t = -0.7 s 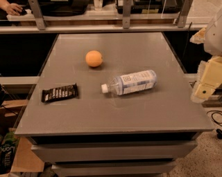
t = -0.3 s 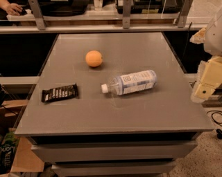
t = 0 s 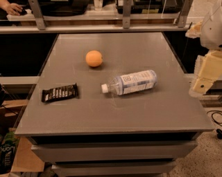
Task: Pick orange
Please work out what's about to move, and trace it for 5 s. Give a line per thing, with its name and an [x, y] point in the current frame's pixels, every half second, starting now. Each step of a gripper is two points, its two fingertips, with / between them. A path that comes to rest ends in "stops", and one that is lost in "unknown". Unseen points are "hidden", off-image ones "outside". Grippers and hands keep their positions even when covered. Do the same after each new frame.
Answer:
robot gripper: [194, 95]/[186, 35] [181, 78]/[164, 21] [175, 72]/[152, 15] [167, 70]/[136, 16] [151, 66]/[105, 19] [136, 62]/[87, 21] [129, 57]/[80, 18] [122, 50]/[73, 17] [114, 47]/[67, 22] [113, 53]/[71, 30] [113, 61]/[75, 39]

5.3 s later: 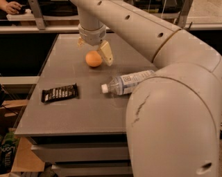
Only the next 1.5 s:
orange: [94, 59] [94, 59] [94, 56] [92, 51]
robot gripper: [110, 65]/[79, 46] [104, 65]/[84, 53] [102, 61]/[84, 52] [102, 56]/[83, 47]

